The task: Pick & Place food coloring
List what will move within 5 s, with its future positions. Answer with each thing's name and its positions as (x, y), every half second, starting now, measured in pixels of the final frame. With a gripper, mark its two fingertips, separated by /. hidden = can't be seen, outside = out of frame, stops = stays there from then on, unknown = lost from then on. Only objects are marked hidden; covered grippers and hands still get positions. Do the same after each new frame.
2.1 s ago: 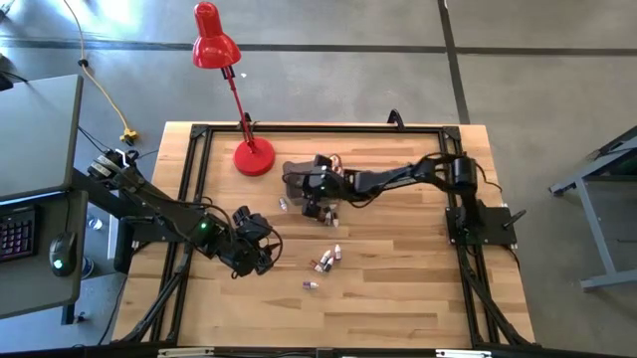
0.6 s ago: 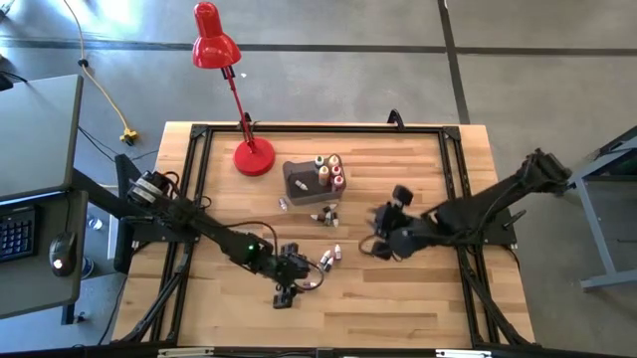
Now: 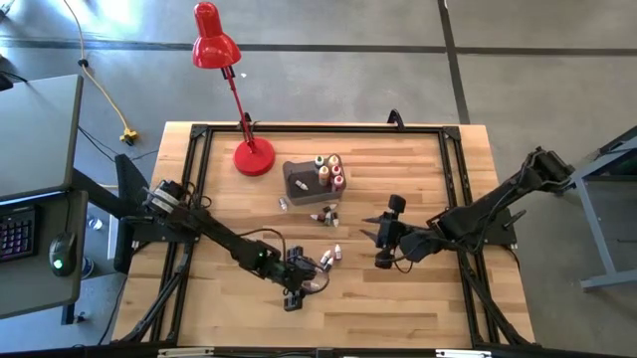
purple food coloring bottle: (310, 285) (311, 280) hidden hidden hidden (306, 171) stops
robot's left gripper: (311, 277)/(311, 294) (310, 277)/(311, 283) (312, 213)/(313, 218) (304, 172)/(306, 176) (303, 170)/(308, 177) (282, 161)/(285, 172) (266, 189)/(270, 200) (273, 203)/(276, 212) (285, 200)/(285, 210) (285, 204)/(284, 213) (282, 210)/(283, 220)

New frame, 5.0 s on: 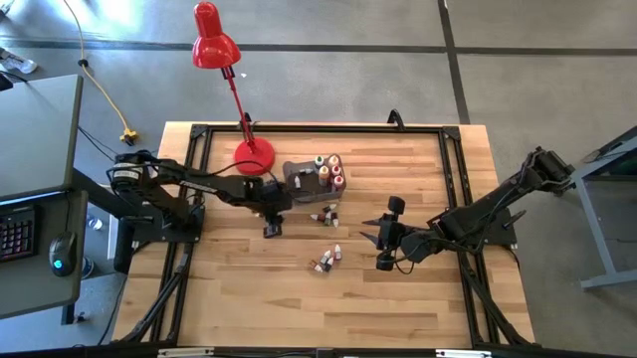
robot's left gripper: (282, 210)/(283, 220) (270, 204)/(273, 213) (264, 203)/(271, 209) (263, 206)/(271, 212) (261, 208)/(270, 213) (259, 218)/(268, 223) (266, 217)/(269, 219) (297, 191)/(300, 194) (299, 176)/(302, 179) (300, 176)/(306, 183) (301, 180)/(307, 190)
robot's right gripper: (360, 231)/(362, 223) (360, 232)/(362, 223) (360, 232)/(362, 223) (360, 232)/(362, 223) (360, 232)/(362, 223) (360, 232)/(362, 223) (360, 232)/(362, 224) (360, 232)/(362, 223) (360, 234)/(361, 226) (360, 240)/(361, 232) (347, 251)/(346, 243)

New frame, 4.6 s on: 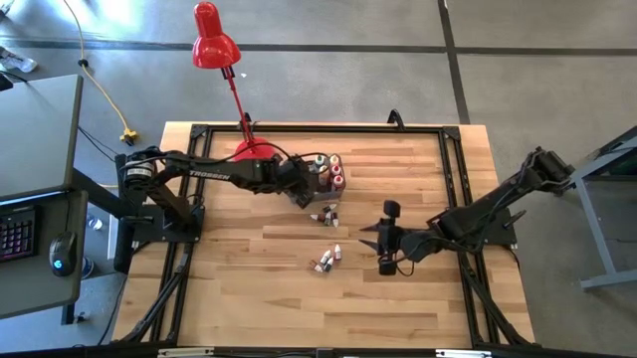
pink food coloring bottle: (337, 253) (337, 253) (337, 253) (337, 253) (337, 253) (338, 253) (339, 255) (340, 255) (333, 244) (316, 202) (311, 188)
robot's left gripper: (299, 175)/(307, 183) (296, 176)/(302, 187) (287, 184)/(293, 194) (287, 184)/(293, 195) (267, 186)/(272, 197) (258, 199)/(265, 209) (259, 216)/(267, 226) (266, 220)/(275, 229) (267, 218)/(276, 228) (269, 215)/(277, 225) (270, 213)/(279, 223)
robot's right gripper: (359, 239)/(360, 230) (341, 261)/(339, 253) (348, 262)/(344, 255) (340, 257)/(336, 251) (341, 260)/(336, 254) (341, 264)/(332, 253) (346, 260)/(337, 250) (344, 258)/(337, 249) (339, 253)/(337, 250) (315, 191)/(315, 186) (314, 181)/(315, 175)

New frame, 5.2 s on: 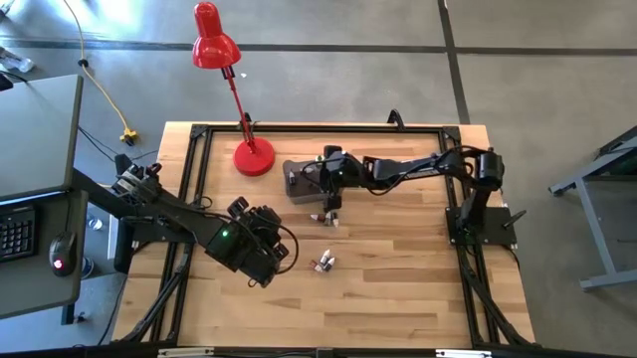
robot's left gripper: (271, 214)/(279, 223) (275, 223)/(282, 233) (314, 262)/(314, 274) (314, 261)/(314, 273) (316, 258)/(316, 269) (316, 261)/(316, 266) (310, 220)/(310, 224) (308, 173)/(310, 178) (307, 173)/(309, 178) (306, 170)/(308, 175) (307, 173)/(310, 180)
robot's right gripper: (313, 181)/(313, 173) (318, 206)/(316, 196) (341, 226)/(339, 215) (345, 248)/(342, 238) (344, 258)/(340, 248) (345, 257)/(341, 247) (344, 257)/(340, 247) (341, 256)/(336, 246) (333, 257)/(328, 246) (330, 267)/(324, 254) (331, 270)/(325, 257)

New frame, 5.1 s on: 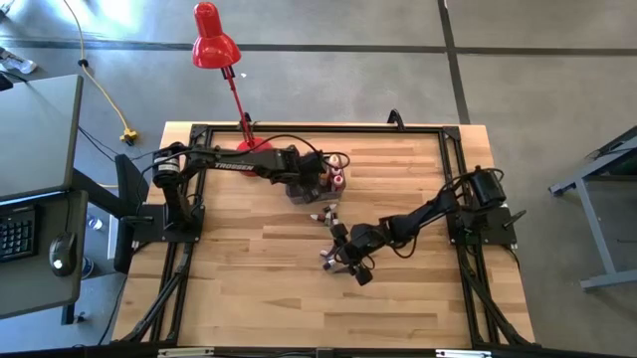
white-labelled food coloring bottle: (327, 255) (324, 242) stops
brown food coloring bottle: (330, 208) (330, 208) (330, 208) (310, 225) (302, 232) (302, 232) (301, 233) (300, 234) hidden hidden (309, 211)
robot's left gripper: (306, 170)/(311, 178) (309, 165)/(315, 176) (306, 171)/(311, 182) (295, 155)/(301, 167) (262, 146)/(272, 156) (253, 175)/(264, 184) (288, 225)/(295, 235) (292, 205)/(300, 215) (298, 213)/(304, 224) (299, 233)/(299, 246) (302, 218)/(303, 231)
robot's right gripper: (332, 272)/(326, 259) (332, 269)/(326, 256) (331, 264)/(330, 261) (307, 231)/(306, 226) (306, 203)/(306, 202) (333, 205)/(331, 196) (335, 229)/(334, 218) (336, 222)/(336, 212) (335, 223)/(335, 213) (335, 227)/(334, 217) (335, 228)/(333, 218)

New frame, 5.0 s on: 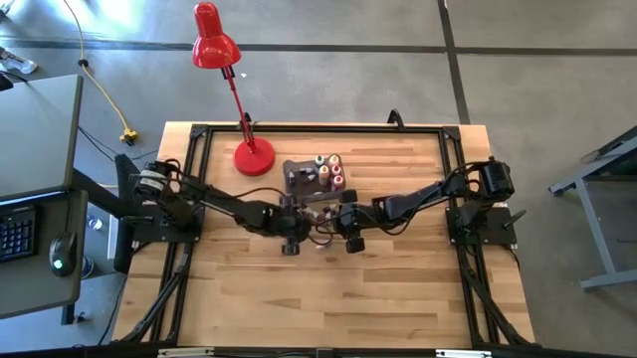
robot's left gripper: (302, 218)/(303, 231) (316, 222)/(317, 235) (325, 240)/(328, 252) (323, 236)/(327, 248) (322, 237)/(325, 245) (323, 236)/(324, 240) (302, 182)/(305, 186) (301, 174)/(304, 177) (305, 175)/(307, 178) (306, 178)/(308, 181) (305, 174)/(311, 183)

